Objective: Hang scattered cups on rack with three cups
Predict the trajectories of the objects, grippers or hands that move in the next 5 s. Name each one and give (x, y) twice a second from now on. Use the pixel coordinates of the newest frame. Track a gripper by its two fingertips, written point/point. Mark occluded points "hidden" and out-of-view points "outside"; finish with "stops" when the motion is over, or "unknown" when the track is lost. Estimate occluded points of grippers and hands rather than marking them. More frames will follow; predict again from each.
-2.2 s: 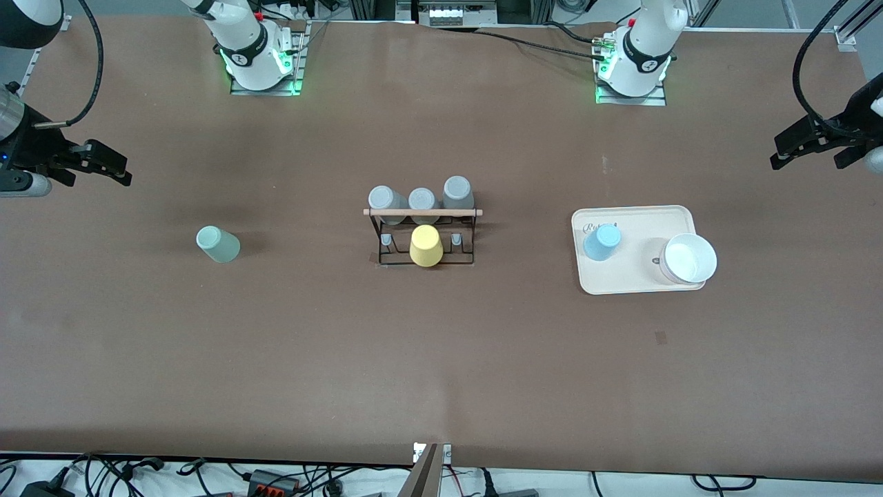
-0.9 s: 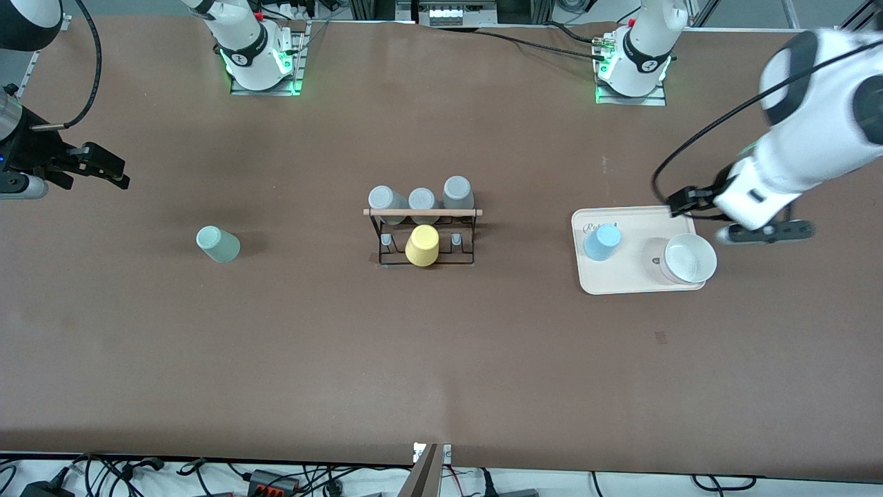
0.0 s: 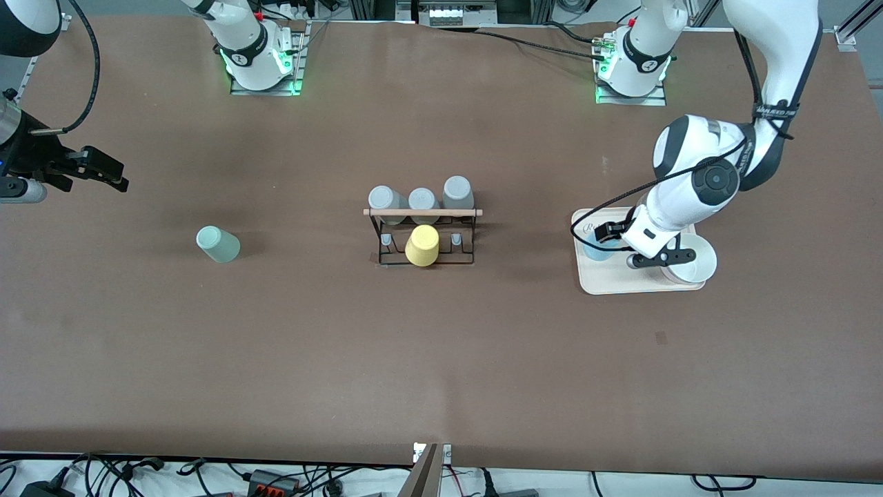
light blue cup: (602, 242) (601, 242) (599, 242) (575, 244) (551, 247) (498, 245) (464, 243) hidden hidden hidden hidden
robot's left gripper: (603, 240)/(640, 235) (589, 242)/(625, 237) (593, 240)/(617, 237) (602, 251)/(628, 247) (550, 249)/(576, 239) (489, 244)/(515, 230) (455, 243)/(479, 228) (445, 238)/(469, 224) (444, 245)/(466, 232) (446, 245)/(468, 231) (443, 249)/(475, 230)
robot's right gripper: (72, 187)/(123, 187) (72, 187)/(123, 187) (72, 187)/(123, 187) (72, 187)/(123, 187) (72, 187)/(123, 187) (73, 188)/(124, 188) (73, 188)/(124, 189) (72, 188)/(124, 189) (73, 189)/(124, 189) (75, 191)/(125, 192) (86, 200)/(135, 201)

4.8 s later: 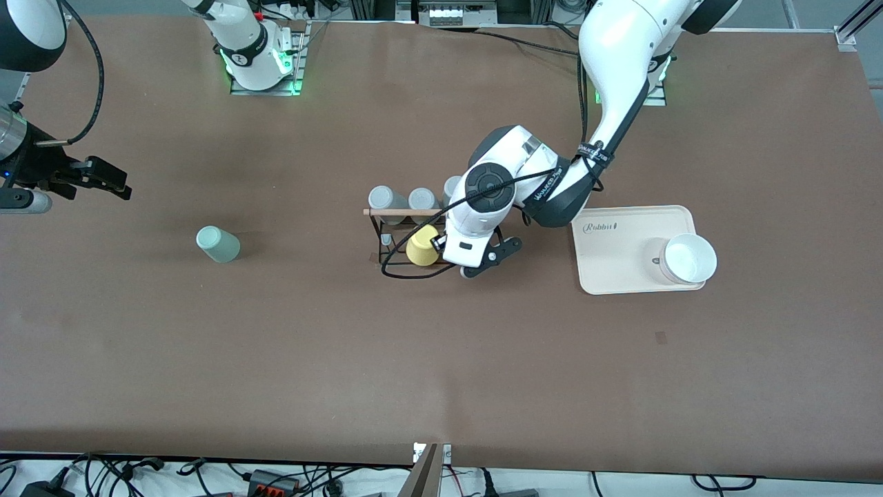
mint green cup: (218, 244) (218, 244) (218, 244) (218, 244) (218, 244) (218, 244) (218, 244) (224, 244) (278, 243) (341, 243) (368, 244)
robot's left gripper: (445, 245)/(469, 231) (456, 259)/(489, 237) (538, 266)/(576, 241) (622, 260)/(667, 240) (699, 224)/(753, 217) (765, 186)/(824, 185) (780, 167)/(841, 167) (773, 157)/(836, 158) (769, 162)/(830, 163) stops
robot's right gripper: (76, 195)/(126, 195) (98, 211)/(145, 212) (121, 225)/(166, 225) (164, 242)/(204, 243) (186, 241)/(222, 243) (192, 242)/(227, 244) (196, 240)/(230, 242) (199, 242)/(225, 241) (255, 239)/(284, 237) (324, 229)/(354, 233) (359, 235)/(387, 242)

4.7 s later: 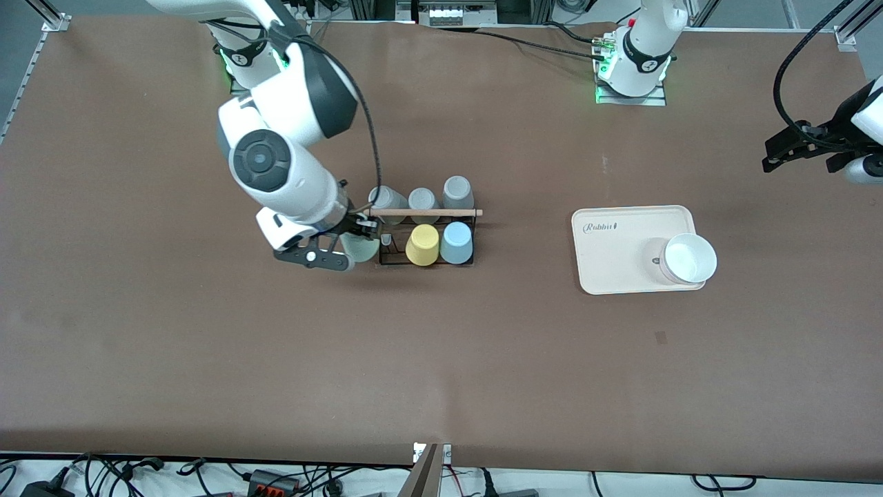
mint green cup: (359, 243) (372, 244) (386, 245) (393, 246) (397, 243) (389, 246) stops
robot's right gripper: (339, 230)/(368, 235) (362, 239)/(390, 245) (372, 237)/(399, 243) (374, 237)/(401, 243) (378, 235)/(406, 242) (362, 243)/(400, 254) (319, 258)/(359, 273) (222, 271)/(267, 281) (104, 269)/(153, 274) (64, 262)/(118, 266) (42, 247)/(99, 251)

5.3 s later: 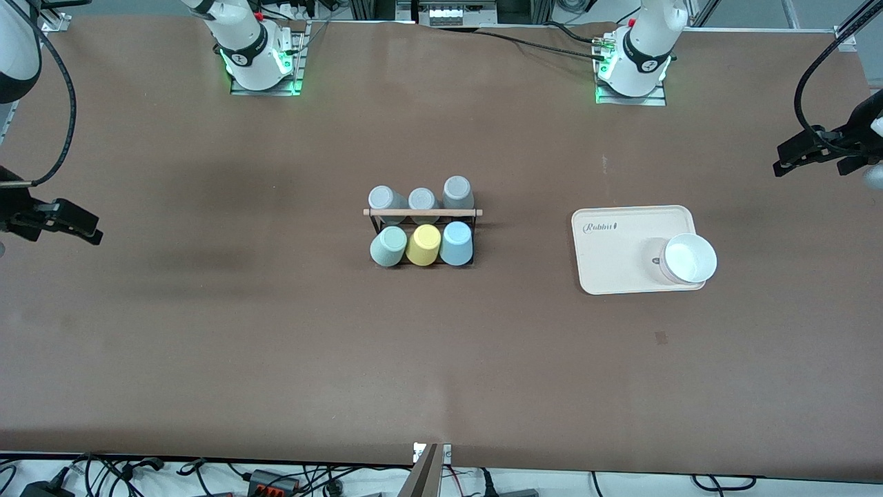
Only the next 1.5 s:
robot's right gripper: (40, 235)/(97, 239) (66, 211)/(119, 214) (68, 206)/(122, 208) (63, 195)/(117, 197)

